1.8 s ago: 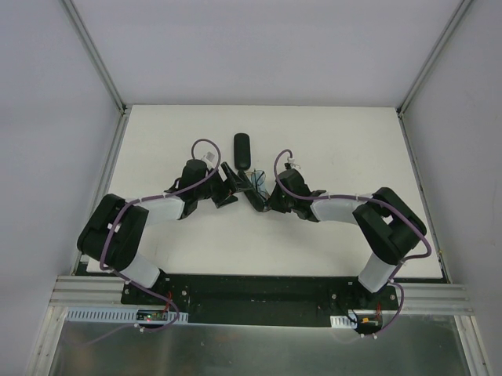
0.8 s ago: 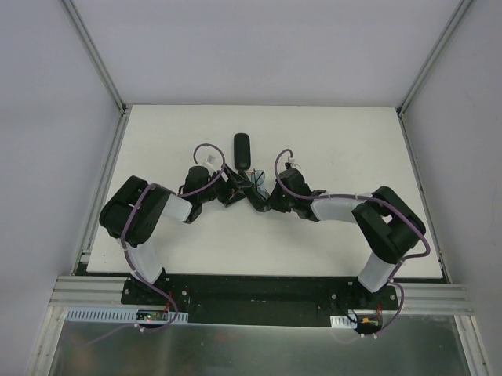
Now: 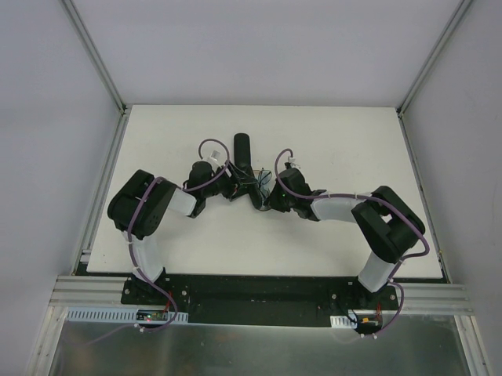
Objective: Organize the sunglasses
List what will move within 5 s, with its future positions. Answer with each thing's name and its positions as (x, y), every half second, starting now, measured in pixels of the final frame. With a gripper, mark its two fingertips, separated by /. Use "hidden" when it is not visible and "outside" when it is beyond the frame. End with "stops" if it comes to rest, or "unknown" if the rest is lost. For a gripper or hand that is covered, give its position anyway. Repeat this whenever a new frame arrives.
black hinged glasses case: (260, 190) (261, 189) (259, 194) (259, 197) (259, 199) stops
thin-framed sunglasses: (263, 188) (264, 189) (263, 195) (262, 198) (262, 200) stops
light blue cloth: (264, 187) (266, 189) (264, 195) (264, 198) (264, 200) stops
robot's left gripper: (251, 188)/(257, 180) (252, 187)/(258, 179) (251, 192)/(258, 185) (251, 196)/(258, 190) stops
robot's right gripper: (265, 203)/(265, 203) (271, 205)/(273, 205) (280, 203)/(284, 204) (266, 194)/(269, 195) (262, 195)/(266, 197) (260, 199)/(263, 200) (259, 199)/(260, 199) (259, 199)/(259, 199) (258, 200)/(258, 200) (256, 199)/(256, 199) (257, 197)/(261, 199)

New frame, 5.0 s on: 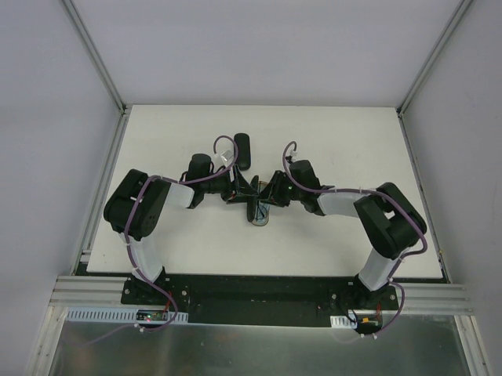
robot's right gripper: (257, 197)/(261, 199) (267, 195)/(273, 197) (271, 196)/(274, 197) (270, 196)/(270, 196) (269, 196)/(269, 196) (268, 197)/(269, 197) (267, 197)/(270, 198) (265, 198)/(269, 198) (262, 196)/(267, 197) (259, 199)/(266, 200) (266, 189)/(275, 191)

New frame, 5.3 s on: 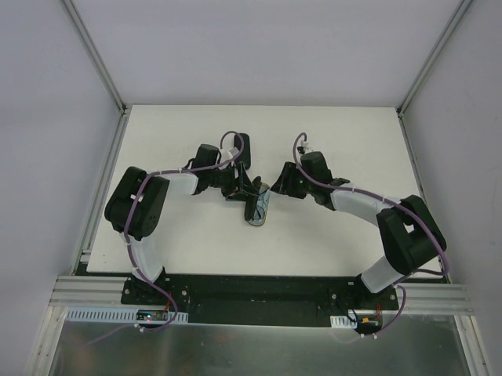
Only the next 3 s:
black hinged glasses case: (256, 202) (257, 200) (253, 200) (250, 199) (253, 194) (278, 178) (278, 177)
robot's left gripper: (249, 197)/(258, 193) (250, 195)/(264, 195) (239, 196)/(262, 204) (238, 191)/(261, 201) (245, 192)/(260, 198) (269, 172)/(293, 178) (242, 159)/(269, 167)
robot's right gripper: (272, 188)/(282, 191) (284, 185)/(294, 189) (287, 185)/(296, 189) (286, 184)/(296, 188) (289, 186)/(299, 190) (305, 181)/(325, 190) (328, 176)/(351, 183)

